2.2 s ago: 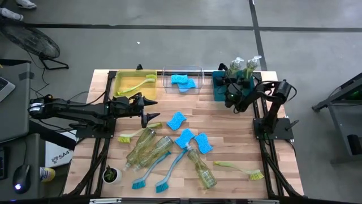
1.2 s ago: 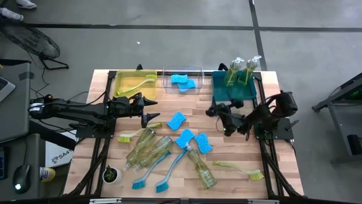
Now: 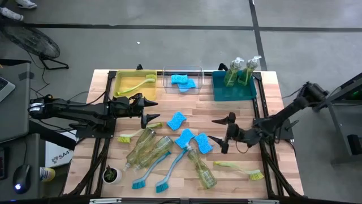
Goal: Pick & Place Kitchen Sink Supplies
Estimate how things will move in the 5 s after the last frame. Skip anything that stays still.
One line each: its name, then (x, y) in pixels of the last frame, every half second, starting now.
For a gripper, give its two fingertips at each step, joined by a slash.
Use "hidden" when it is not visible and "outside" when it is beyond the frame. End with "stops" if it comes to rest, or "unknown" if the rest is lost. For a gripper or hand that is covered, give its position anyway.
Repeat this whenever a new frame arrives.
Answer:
green dish brush: (240, 169) (240, 169) (240, 169) (240, 169) (240, 169) (240, 169) (241, 169) (242, 169) (242, 168) (243, 158) (233, 147)
robot's right gripper: (208, 136)/(212, 122) (223, 148)/(226, 136) (235, 168)/(239, 156) (241, 176)/(246, 164) (244, 179)/(249, 166) (246, 178)/(247, 167) (248, 175)/(248, 169) (251, 175)/(251, 172) (252, 173)/(253, 171) (249, 164)/(250, 162) (237, 151)/(238, 149)

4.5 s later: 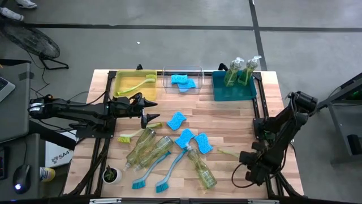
green dish brush: (243, 158) (233, 147) (219, 137) (202, 128) (193, 119) (185, 109) (179, 108) stops
robot's left gripper: (158, 104)/(160, 114) (158, 104)/(160, 114) (158, 104)/(160, 114) (158, 103)/(161, 113) (158, 104)/(161, 113) (162, 100)/(163, 111) (170, 99)/(171, 111) (179, 98)/(179, 111) (179, 99)/(178, 111) (178, 103)/(178, 107) (179, 103)/(179, 106)
robot's right gripper: (249, 164)/(250, 162) (237, 151)/(238, 149) (222, 138)/(222, 135) (208, 130)/(208, 128) (199, 123)/(200, 120) (188, 115)/(188, 113) (181, 114)/(182, 112) (181, 115)/(181, 112) (181, 115)/(182, 113) (181, 116)/(182, 113) (181, 119)/(182, 113)

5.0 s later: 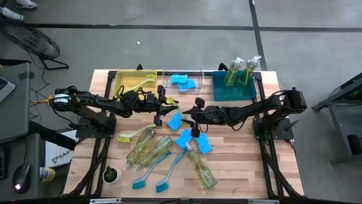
green dish brush: (178, 110) (178, 107) (166, 98) (150, 88) (136, 79) (131, 78) (129, 80) (128, 82) (127, 84) stops
robot's left gripper: (179, 103)/(179, 106) (179, 99)/(179, 102) (166, 85)/(167, 88) (154, 75)/(156, 77) (139, 64)/(142, 66) (136, 64)/(138, 66) (137, 63)/(139, 65) (140, 70)/(142, 72) (137, 70)/(139, 72) (138, 73)/(140, 75) (141, 75)/(143, 77)
robot's right gripper: (181, 119)/(182, 113) (184, 118)/(186, 109) (192, 120)/(193, 111) (192, 120)/(194, 112) (192, 120)/(194, 112) (194, 120)/(196, 112) (197, 122)/(199, 114) stops

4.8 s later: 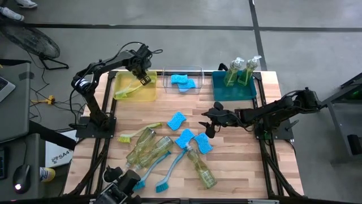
robot's left gripper: (140, 75)/(142, 76) (142, 75)/(143, 77) (142, 76)/(144, 79) (140, 74)/(143, 79) (141, 74)/(144, 79) (143, 86)/(145, 92) (134, 104)/(136, 110) (130, 122)/(131, 128) (131, 131)/(132, 137) stops

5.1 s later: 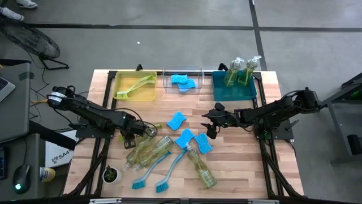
green dish brush: (139, 132) (141, 128) (143, 123) (146, 118) (149, 106) (152, 89) (145, 79) (139, 74) (134, 73) (134, 80) (133, 83)
robot's left gripper: (130, 134)/(131, 137) (133, 132)/(133, 134) (135, 128)/(136, 130) (136, 120)/(137, 123) (142, 109)/(143, 112) (146, 95)/(147, 97) (141, 85)/(142, 88) (134, 82)/(135, 84) (128, 81)/(130, 83) (128, 85)/(129, 88) (125, 87)/(126, 89)

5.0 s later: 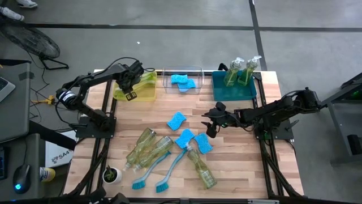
robot's left gripper: (125, 87)/(126, 89) (126, 87)/(128, 89) (127, 88)/(128, 91) (127, 88)/(128, 91) (127, 88)/(129, 91) (127, 88)/(129, 92) (126, 85)/(130, 92) (129, 83)/(134, 89) (140, 82)/(144, 89) (156, 98)/(159, 107) (149, 111)/(151, 120)
robot's right gripper: (201, 122)/(204, 115) (201, 122)/(204, 114) (201, 122)/(204, 115) (201, 122)/(204, 115) (201, 122)/(204, 115) (201, 122)/(204, 115) (201, 122)/(204, 115) (203, 127)/(205, 120) (206, 137)/(206, 129) stops

